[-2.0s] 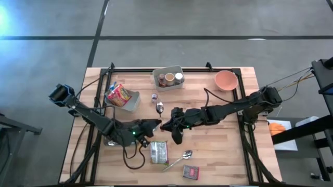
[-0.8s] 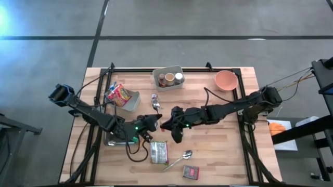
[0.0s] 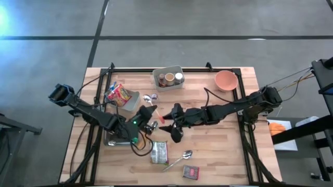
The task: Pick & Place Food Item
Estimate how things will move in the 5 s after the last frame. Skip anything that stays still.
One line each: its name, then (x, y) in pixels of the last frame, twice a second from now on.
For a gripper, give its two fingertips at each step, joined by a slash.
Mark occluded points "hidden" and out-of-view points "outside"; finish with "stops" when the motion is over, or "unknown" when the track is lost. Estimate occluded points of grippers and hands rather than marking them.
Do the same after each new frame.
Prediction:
red-handled spoon: (154, 109) (154, 111) hidden hidden hidden hidden hidden hidden (124, 139) stops
robot's left gripper: (157, 106)/(157, 106) (160, 110)/(160, 110) (143, 114)/(143, 114) (129, 128)/(129, 128) (122, 133)/(122, 133) (125, 136)/(125, 136) (124, 137)/(124, 137) (125, 138)/(125, 138) (127, 139)/(127, 140) (128, 137)/(127, 142) (134, 136)/(133, 142)
robot's right gripper: (159, 128)/(160, 119) (161, 120)/(164, 111) (175, 111)/(179, 102) (176, 117)/(181, 108) stops

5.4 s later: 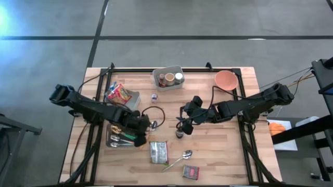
white and green snack packet: (159, 153) (159, 153) (159, 153) (159, 153) (159, 153) (159, 153) (159, 153) (160, 152) (160, 148) (159, 138) (158, 130)
robot's left gripper: (145, 129)/(146, 134) (146, 127)/(148, 132) (149, 131)/(150, 136) (153, 137)/(152, 142) (154, 138)/(154, 144) (154, 141)/(153, 147) (153, 143)/(153, 146) (153, 144)/(153, 144) (154, 142)/(154, 142) (154, 138)/(154, 138) (155, 137)/(155, 137)

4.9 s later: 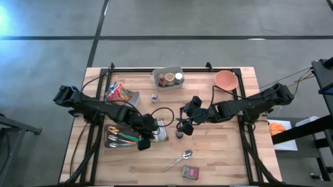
white and green snack packet: (158, 130) (158, 130) (158, 130) (158, 131) (158, 132) (159, 132) (159, 128) (156, 116) (149, 106) (134, 96) (127, 92)
robot's left gripper: (154, 138)/(154, 138) (157, 127)/(157, 132) (151, 113)/(154, 120) (149, 116)/(150, 122) (148, 124)/(148, 129) (149, 128)/(149, 128) (150, 126)/(150, 126) (151, 118)/(151, 118) (143, 108)/(143, 108) (126, 97)/(126, 97) (118, 91)/(118, 91)

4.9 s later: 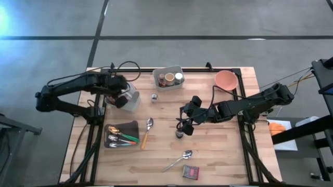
white and green snack packet: (126, 91) (129, 95) (130, 99) stops
robot's left gripper: (119, 91)/(119, 91) (121, 95)/(121, 95) (123, 101)/(123, 101) (123, 104)/(123, 104) (124, 104)/(124, 104) (125, 98)/(128, 102) (131, 101)/(134, 106) (138, 115)/(142, 120) (144, 123)/(147, 129) (144, 131)/(147, 137) (144, 132)/(148, 137)

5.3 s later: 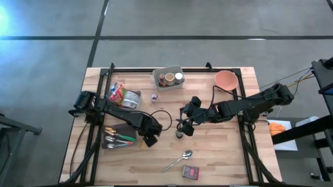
red-handled spoon: (119, 141) (117, 139) (116, 138) (118, 138) (123, 138) stops
wooden-handled spoon: (147, 133) (147, 135) (148, 135) hidden hidden (155, 131) stops
dark gray cutlery bin: (119, 136) (118, 136) (118, 137) (119, 136) (123, 135) stops
green-handled gold spoon: (120, 135) (119, 135) (118, 135) (120, 134) (124, 133) (127, 132) (128, 132) (126, 131) stops
small silver spoon: (119, 145) (118, 143) (118, 142) (119, 141) (123, 140) stops
robot's left gripper: (144, 133)/(147, 138) (146, 136)/(148, 139) (146, 136)/(148, 139) (147, 135)/(148, 137) (151, 133)/(151, 134) (153, 133)/(153, 133) (154, 132)/(155, 133) (150, 129)/(151, 133) (155, 125)/(157, 129) stops

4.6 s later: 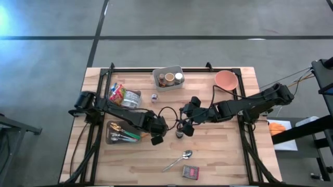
wooden-handled spoon: (153, 131) (153, 131) (153, 131) (153, 131) (157, 131) (159, 129) (157, 120) (155, 111) (160, 113) (159, 115) (157, 116)
robot's left gripper: (157, 126)/(159, 130) (156, 127)/(157, 131) (156, 128)/(156, 131) (157, 129)/(157, 129) (162, 129)/(162, 129) (165, 128)/(165, 128) (163, 119)/(163, 119) (159, 110)/(159, 110) (162, 113)/(162, 113) (161, 115)/(161, 115) (158, 117)/(158, 117)
robot's right gripper: (176, 120)/(179, 111) (176, 120)/(179, 110) (176, 120)/(179, 111) (176, 120)/(179, 111) (176, 120)/(179, 111) (176, 120)/(179, 111) (176, 121)/(179, 112) (171, 121)/(174, 111) (163, 120)/(166, 110) (158, 127)/(159, 115) (157, 126)/(158, 116)

